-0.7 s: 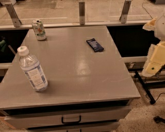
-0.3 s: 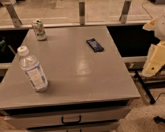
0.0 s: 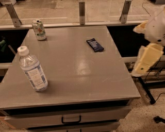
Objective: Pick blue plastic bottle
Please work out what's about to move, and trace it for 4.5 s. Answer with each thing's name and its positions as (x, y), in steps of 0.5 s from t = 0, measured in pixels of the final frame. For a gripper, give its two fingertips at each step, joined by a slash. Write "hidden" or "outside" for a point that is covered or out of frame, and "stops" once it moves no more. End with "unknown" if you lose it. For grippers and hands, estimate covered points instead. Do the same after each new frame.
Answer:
clear plastic bottle with blue label: (34, 70) (34, 70) (34, 70) (34, 70) (34, 70) (34, 70) (34, 70) (33, 68) (33, 65) (33, 64)
robot gripper: (134, 30)/(134, 75) (99, 36)/(100, 76) (81, 40)/(82, 77) (72, 41)/(72, 78) (60, 45)/(61, 81) (47, 49)/(49, 85) (35, 53)/(38, 89) (33, 56)/(35, 84) (32, 58)/(31, 80) (31, 60)/(29, 77)

